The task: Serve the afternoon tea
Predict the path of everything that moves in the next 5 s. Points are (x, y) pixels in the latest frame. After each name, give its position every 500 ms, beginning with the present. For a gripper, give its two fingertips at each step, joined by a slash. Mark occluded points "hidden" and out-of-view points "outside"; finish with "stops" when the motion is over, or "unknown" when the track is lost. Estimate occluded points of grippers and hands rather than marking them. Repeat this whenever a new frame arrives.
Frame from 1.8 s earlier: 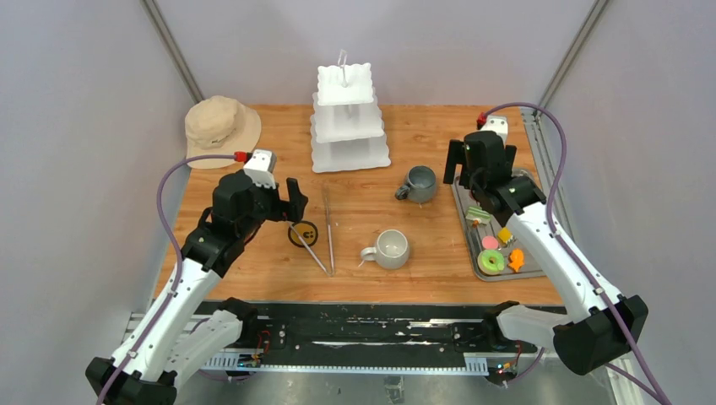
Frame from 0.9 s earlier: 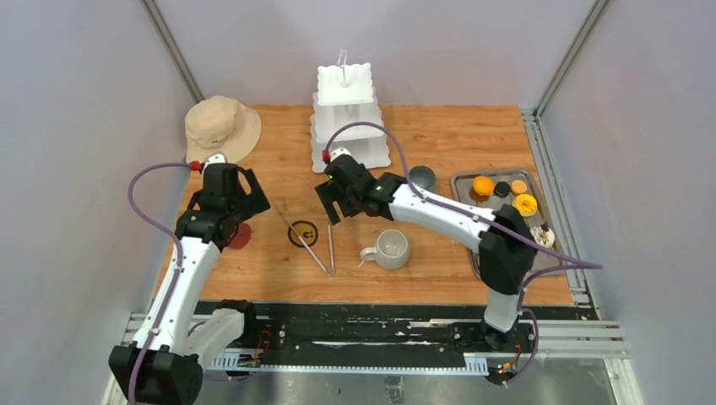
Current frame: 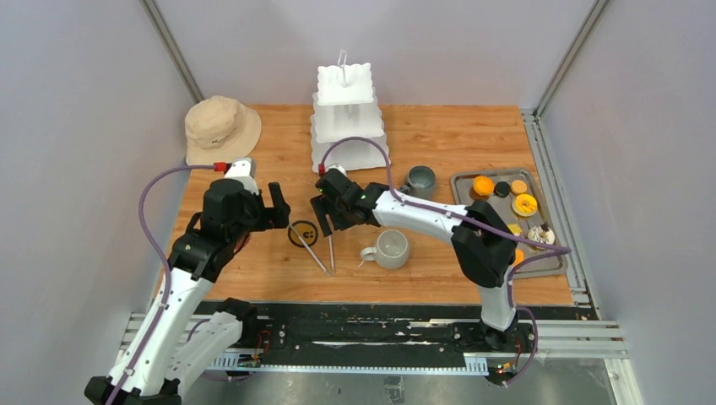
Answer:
metal tongs: (317, 236) (320, 236) (323, 227) (324, 226) (324, 225) (324, 224) (324, 222) (325, 216) stops
robot's left gripper: (254, 208)/(288, 206) (243, 202)/(278, 197) stops
robot's right gripper: (325, 230)/(348, 220) (330, 238)/(334, 236) (334, 222)/(337, 221) (327, 229)/(347, 213) (325, 239)/(343, 220) (330, 242)/(349, 223) (328, 239)/(346, 220) (325, 228)/(344, 210) (324, 229)/(343, 207) (318, 229)/(336, 207) (321, 222)/(330, 210)

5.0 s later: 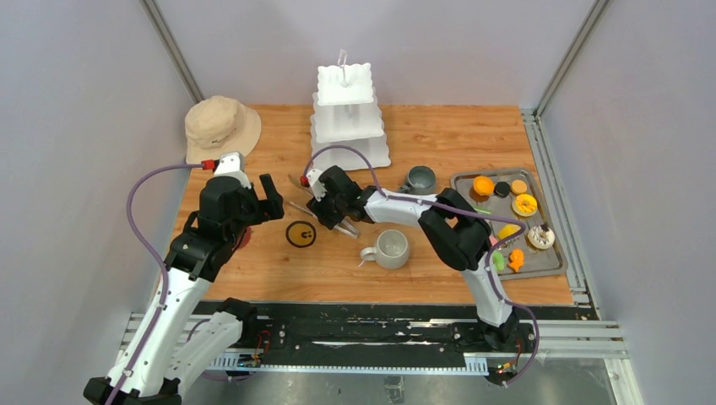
metal tongs: (323, 213) (326, 187) (370, 184) (456, 225) (490, 248) (490, 248) (490, 248) (490, 248) (495, 251) (501, 265) (498, 266)
robot's left gripper: (245, 202)/(280, 196) (244, 202)/(279, 196) (239, 188)/(276, 182) (267, 183)/(300, 180) (275, 183)/(308, 180) (289, 188)/(320, 190) stops
robot's right gripper: (322, 221)/(330, 211) (333, 211)/(334, 210) (386, 160)/(388, 159) (487, 209)/(489, 209) (491, 250)/(495, 251) (488, 254)/(497, 257) (490, 251)/(500, 254) (491, 253)/(501, 256) (500, 252)/(510, 255) (495, 271)/(506, 275) (490, 274)/(501, 278)

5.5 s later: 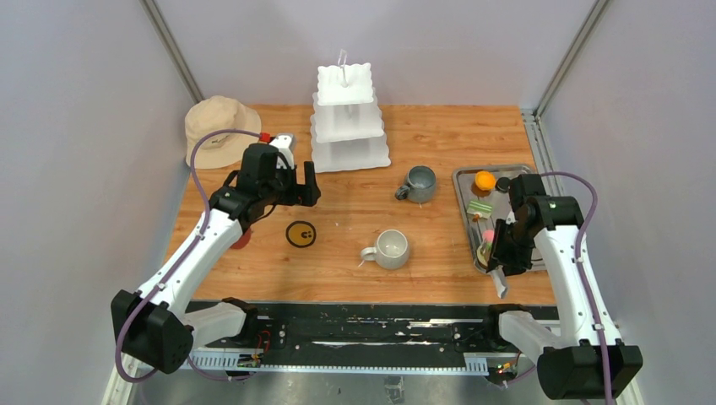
metal tongs: (494, 267) (497, 255) (497, 253) (496, 257) (497, 258) (498, 258) (497, 257) (499, 250) (487, 207) (442, 136) (409, 109)
green donut: (488, 254) (487, 252) (486, 250) (483, 249) (483, 249) (484, 251) (485, 246) (488, 235) (471, 180) (418, 98) (383, 73)
robot's left gripper: (289, 190)/(320, 192) (287, 190)/(318, 192) (287, 189)/(318, 192) (287, 189)/(318, 192) (287, 190)/(318, 192) (287, 190)/(319, 192) (287, 191)/(318, 193) (287, 193)/(318, 195) (280, 192)/(312, 194) (264, 191)/(298, 186) (277, 165)/(299, 150)
robot's right gripper: (490, 271)/(499, 274) (495, 258)/(503, 261) (495, 253)/(503, 256) (491, 258)/(499, 261) (491, 259)/(502, 263) (493, 260)/(504, 264) (489, 260)/(502, 264) (494, 263)/(496, 264) (501, 218)/(504, 219) (440, 140)/(443, 139) (409, 116)/(412, 116)

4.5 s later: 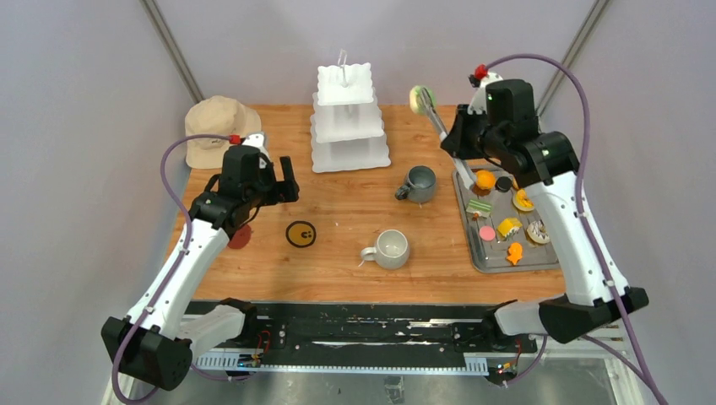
metal tongs: (445, 139) (409, 110) (414, 101) (415, 104) (416, 107) (413, 112) (407, 118) (404, 116) (401, 115) (413, 114) (459, 144)
green donut: (421, 100) (383, 74) (389, 61) (391, 65) (392, 70) (389, 78) (382, 87) (380, 87) stops
white three-tier stand: (348, 120) (348, 120) (348, 120) (353, 123) (358, 126) (362, 130) stops
robot's left gripper: (263, 190)/(297, 186) (275, 169)/(298, 155) (311, 156)/(318, 140) (322, 143)/(324, 138) (328, 143)/(328, 142) (334, 152)/(334, 152) (333, 160)/(336, 147) (326, 162)/(333, 146) (311, 169)/(324, 155) (301, 169)/(318, 156) (292, 172)/(311, 162)
robot's right gripper: (445, 144)/(448, 144) (409, 117)/(412, 117) (414, 108)/(417, 107) (414, 108)/(418, 107) (415, 110)/(419, 109) (416, 120)/(419, 119) (409, 126)/(412, 125) (404, 123)/(407, 122) (397, 123)/(410, 119) (405, 119)/(415, 117) (451, 145)/(461, 144)

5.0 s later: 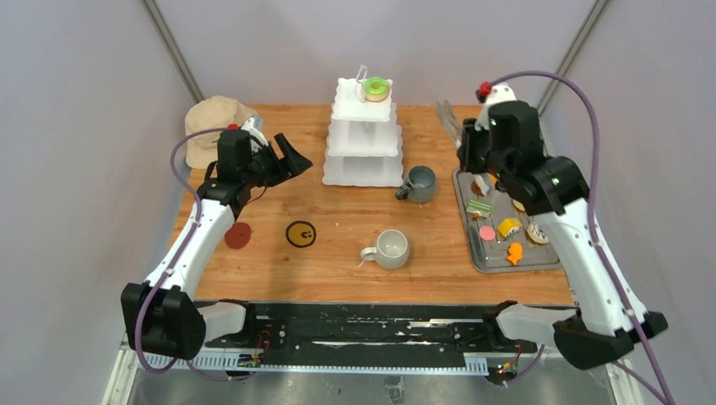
metal tongs: (463, 148) (490, 226) (501, 239) (505, 236) (506, 233) (506, 233) (509, 211) (455, 179) (402, 155) (381, 132) (381, 119)
yellow cake slice: (509, 227) hidden hidden hidden hidden (505, 218) (498, 186) (414, 146) (347, 125) (336, 105) (343, 91)
robot's left gripper: (291, 172)/(311, 163) (295, 181)/(319, 178) (294, 181)/(318, 179) (295, 183)/(319, 181) (295, 184)/(320, 182) (295, 184)/(320, 182) (295, 184)/(319, 182) (284, 181)/(310, 178) (277, 182)/(304, 178) stops
robot's right gripper: (460, 152)/(470, 150) (499, 237)/(508, 239) (507, 245)/(519, 251) (502, 236)/(516, 243) (500, 234)/(515, 242) (507, 237)/(509, 238) (512, 224)/(516, 226) (466, 177)/(470, 177) (401, 167)/(405, 164) (384, 133)/(388, 131) (380, 126)/(384, 124)

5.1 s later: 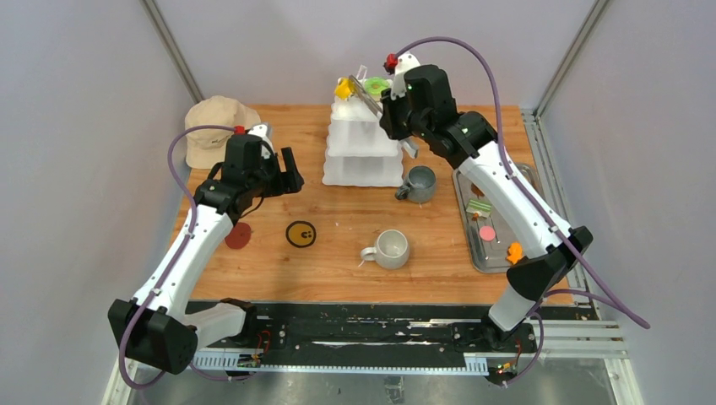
metal tongs: (383, 116) (381, 118) (378, 120) (383, 124) (436, 156) (485, 219) (488, 242) (488, 242) (491, 241) (496, 229) (490, 186)
pink macaron: (487, 233) (487, 233) (487, 233) (487, 233) (487, 233) (487, 233) (487, 233) (487, 233) (487, 233) (486, 221) (479, 164)
robot's right gripper: (383, 121)/(387, 120) (382, 123)/(386, 121) (376, 124)/(389, 120) (380, 131)/(393, 127) (425, 160)/(436, 157) (503, 215)/(515, 218) (489, 245)/(504, 248) (490, 248)/(506, 251) (491, 245)/(504, 249) (500, 235)/(512, 239) (504, 190)/(517, 194)

